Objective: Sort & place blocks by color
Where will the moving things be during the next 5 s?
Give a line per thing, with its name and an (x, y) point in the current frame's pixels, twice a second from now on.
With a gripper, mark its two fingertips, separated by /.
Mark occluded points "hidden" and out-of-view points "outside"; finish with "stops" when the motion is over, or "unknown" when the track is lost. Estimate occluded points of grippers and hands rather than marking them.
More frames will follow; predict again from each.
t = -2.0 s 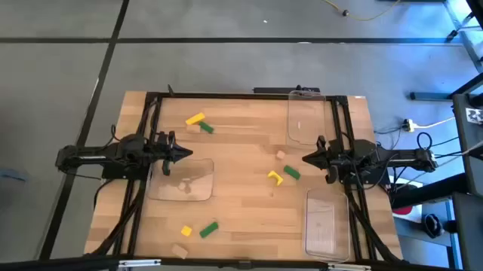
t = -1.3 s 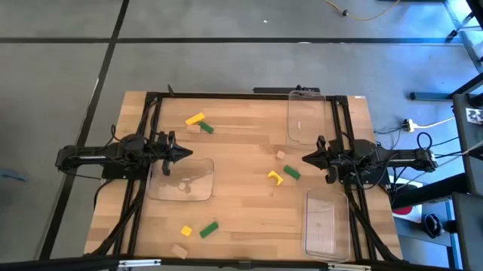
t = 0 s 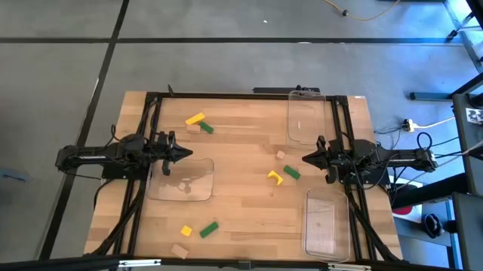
robot's right gripper: (302, 160)/(302, 159) (302, 160)/(302, 159) (302, 160)/(302, 159) (302, 160)/(302, 159) (302, 160)/(302, 159) (303, 157)/(302, 156) (347, 129)/(346, 129) (348, 130)/(347, 129) (313, 120)/(312, 116) (305, 168)/(308, 158) (296, 186)/(305, 179)

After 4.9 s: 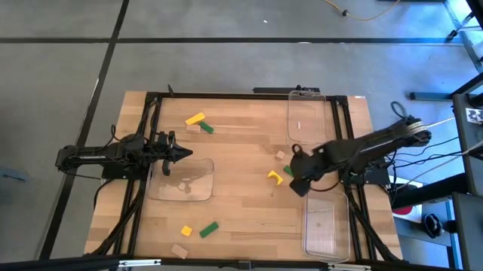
green block: (292, 172) hidden hidden hidden (285, 175) (282, 170) (278, 163) (273, 156) (271, 154) (264, 151) (253, 149)
robot's left gripper: (193, 153)/(193, 153) (193, 153)/(193, 153) (193, 153)/(193, 153) (193, 153)/(193, 153) (193, 153)/(193, 153) (193, 154)/(193, 154) (191, 142)/(191, 142) (186, 128)/(186, 128) (217, 135)/(217, 139) (233, 131)/(233, 136) (247, 138)/(249, 149)
robot's right gripper: (298, 185)/(306, 177) (291, 180)/(299, 172) (291, 180)/(300, 173) (294, 179)/(297, 175) (301, 179)/(304, 175) (271, 167)/(271, 163) (270, 163)/(270, 159) (270, 163)/(270, 159) (270, 163)/(270, 159) (263, 160)/(263, 156) (253, 155)/(254, 150)

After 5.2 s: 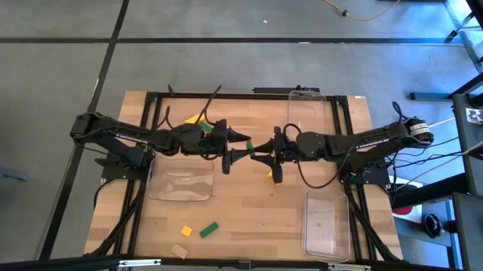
green block: (251, 149) (251, 150) (233, 147) (215, 145) (203, 149) (196, 157) hidden hidden hidden hidden hidden
robot's left gripper: (251, 139)/(253, 151) (253, 143)/(254, 151) (249, 141)/(250, 146) (219, 135)/(219, 140) (205, 144)/(205, 148) (204, 149)/(204, 153) (182, 176)/(182, 181) (183, 177)/(183, 183) (186, 176)/(185, 183) (180, 170)/(179, 181) (200, 132)/(203, 143)
robot's right gripper: (251, 157)/(251, 151) (251, 157)/(251, 152) (254, 159)/(255, 150) (284, 150)/(287, 140) (289, 150)/(292, 141) stops

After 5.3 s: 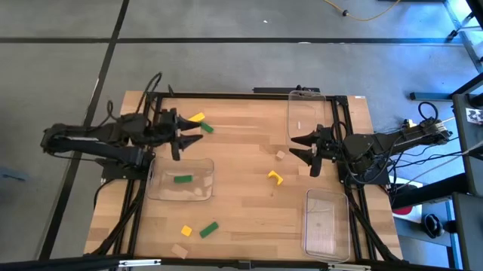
green block: (206, 127) (206, 127) (206, 127) hidden hidden hidden hidden (221, 114) (218, 140) (217, 147) (217, 148)
robot's left gripper: (202, 125)/(203, 135) (203, 129)/(205, 139) (204, 126)/(206, 135) (208, 126)/(207, 137) (207, 124)/(202, 133) (209, 126)/(205, 134) (207, 130)/(206, 133) (221, 113)/(222, 117) (220, 138)/(221, 142) (219, 146)/(219, 149) (219, 146)/(219, 150)

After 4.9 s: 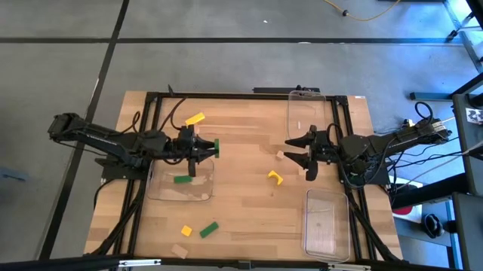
green block: (217, 148) hidden hidden hidden hidden hidden hidden (184, 186) stops
robot's left gripper: (219, 146)/(219, 150) (219, 149)/(219, 153) (193, 171)/(192, 176) (183, 184)/(181, 188) (185, 186)/(185, 190) (186, 184)/(185, 190) (186, 183)/(184, 192) (187, 175)/(186, 186) (208, 136)/(209, 146) (212, 143)/(213, 153) (212, 140)/(213, 150)

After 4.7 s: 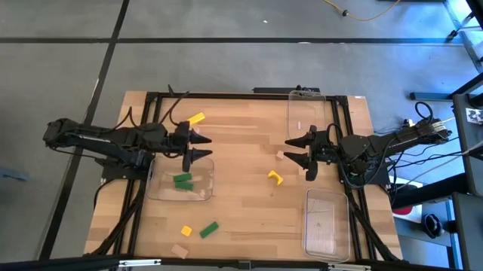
green block: (209, 230) (209, 230) (209, 230) (209, 230) hidden hidden hidden hidden hidden (215, 171) (211, 161)
robot's left gripper: (212, 142)/(213, 151) (212, 140)/(213, 150) (214, 169)/(214, 180) (215, 205)/(218, 216) (209, 225)/(213, 235) (209, 223)/(215, 233) (209, 224)/(215, 234) (208, 224)/(213, 233) (207, 226)/(208, 231) (218, 194)/(219, 199) (212, 155)/(212, 160)

